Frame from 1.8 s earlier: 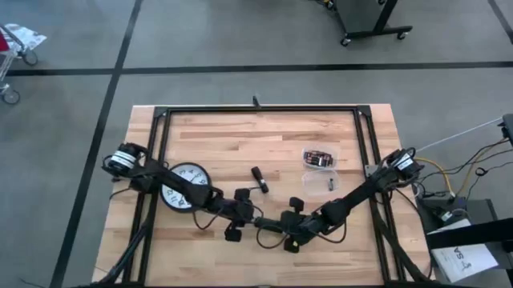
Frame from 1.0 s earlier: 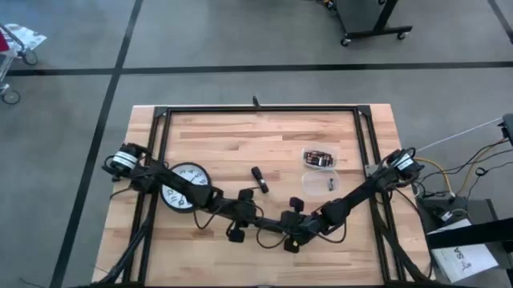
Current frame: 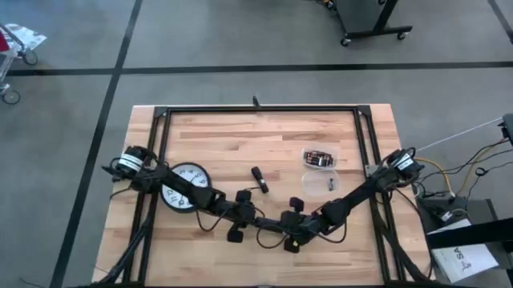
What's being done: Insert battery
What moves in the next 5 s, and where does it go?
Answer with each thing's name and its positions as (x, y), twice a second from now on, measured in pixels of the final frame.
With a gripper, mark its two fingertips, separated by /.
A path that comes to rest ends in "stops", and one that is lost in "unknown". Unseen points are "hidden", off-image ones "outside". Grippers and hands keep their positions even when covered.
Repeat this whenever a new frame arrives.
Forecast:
left gripper: (259, 220)/(258, 222) (257, 220)/(256, 222) (259, 221)/(258, 223) (261, 221)/(260, 223) (263, 221)/(263, 224) (265, 222)/(265, 225) (262, 231)/(261, 234) (252, 247)/(252, 249) (255, 230)/(252, 240) stops
right gripper: (276, 222)/(273, 230) (276, 222)/(273, 230) (276, 222)/(273, 230) (276, 222)/(273, 230) (276, 222)/(273, 230) (276, 223)/(274, 230) (277, 223)/(275, 230) (276, 222)/(273, 230) (274, 223)/(271, 230) (270, 228)/(267, 234) (268, 231)/(265, 237)

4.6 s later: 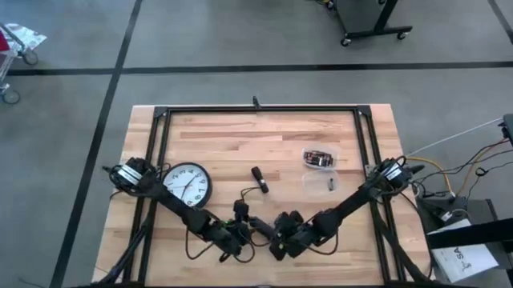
black remote control: (264, 229) (263, 231) (262, 232) (262, 232) (260, 234) (260, 229) (259, 220) (259, 216) stops
left gripper: (256, 228)/(251, 240) (257, 229)/(252, 240) (257, 228)/(252, 239) (257, 228)/(254, 236) (256, 230)/(254, 237) (256, 226)/(254, 233) (255, 217)/(254, 224) (255, 213)/(254, 220) (255, 211)/(254, 220) (252, 206)/(251, 218) (241, 202)/(240, 210)
right gripper: (269, 229)/(266, 235) (268, 231)/(265, 237) (267, 232)/(264, 238) (267, 231)/(263, 239) (267, 232)/(263, 241) (269, 228)/(266, 243) (268, 227)/(265, 244) (266, 228)/(262, 244) (265, 228)/(262, 244) (269, 226)/(267, 241) (275, 214)/(274, 230)

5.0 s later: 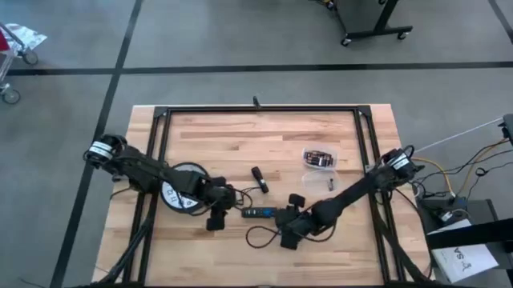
black remote control: (260, 212) (260, 212) (264, 209) (273, 205) (273, 201) (269, 198) (266, 195) stops
left gripper: (241, 202)/(240, 210) (243, 208)/(242, 212) (244, 211)/(244, 214) (246, 211)/(245, 214) (245, 217)/(244, 220) (243, 227)/(242, 230) (242, 234)/(241, 237) (244, 227)/(243, 230) (245, 222)/(244, 224) (245, 220)/(244, 223) (242, 217)/(241, 220)
right gripper: (275, 214)/(274, 230) (273, 209)/(272, 221) (271, 206)/(272, 216) (271, 205)/(275, 213) (274, 202)/(279, 211) (280, 198)/(284, 208) (288, 191)/(290, 202) (297, 173)/(298, 178) (301, 163)/(301, 167) (307, 164)/(307, 167) (312, 167)/(312, 170)

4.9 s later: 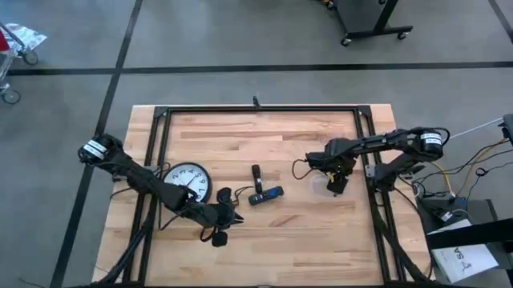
nearly empty clear plastic tub: (328, 186) (333, 189) (338, 191) stops
left gripper: (244, 219)/(243, 222) (235, 210)/(234, 212) (225, 200)/(225, 203) (220, 183)/(220, 185) (212, 170)/(212, 173) (206, 167)/(206, 170) (200, 167)/(200, 169) (204, 166)/(204, 169) (207, 168)/(207, 171) (209, 171)/(209, 173) (210, 171)/(210, 174)
right gripper: (313, 166)/(313, 169) (308, 172)/(308, 174) (302, 177)/(303, 180) (303, 185)/(303, 187) (314, 183)/(315, 185) (318, 183)/(319, 185) stops

